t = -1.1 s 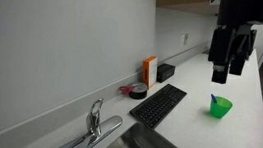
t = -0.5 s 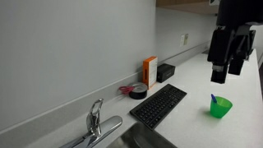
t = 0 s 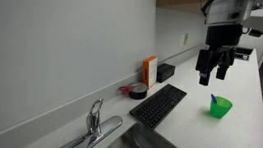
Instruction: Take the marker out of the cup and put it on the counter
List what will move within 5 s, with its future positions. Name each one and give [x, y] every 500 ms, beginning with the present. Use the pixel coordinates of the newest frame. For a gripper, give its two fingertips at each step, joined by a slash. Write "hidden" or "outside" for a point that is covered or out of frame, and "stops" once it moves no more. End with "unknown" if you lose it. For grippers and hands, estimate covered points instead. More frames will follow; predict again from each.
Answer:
gray marker with blue cap: [217, 104] [217, 104] [217, 104] [217, 104] [217, 104] [218, 103] [218, 101] [219, 99] [221, 89] [223, 78] [223, 78]
gripper: [219, 79]/[204, 84] [219, 84]/[203, 89] [219, 84]/[203, 89] [221, 89]/[206, 93] [219, 94]/[205, 99] [219, 97]/[208, 100] [214, 97]/[212, 98] [217, 93]/[215, 93] [221, 79]/[219, 79] [223, 67]/[221, 67] [224, 68]/[221, 68]

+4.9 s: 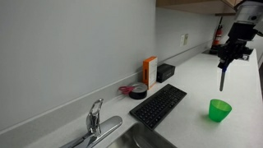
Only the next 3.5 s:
gray marker with blue cap: [223, 78] [222, 78] [218, 76] [214, 81] [210, 87] [207, 91] stops
gripper: [224, 68]/[221, 68] [223, 67]/[220, 68] [219, 68]/[217, 68] [210, 75]/[208, 75] [208, 82]/[205, 83] [206, 80]/[198, 81] [207, 74]/[193, 77] [207, 74]/[192, 76]

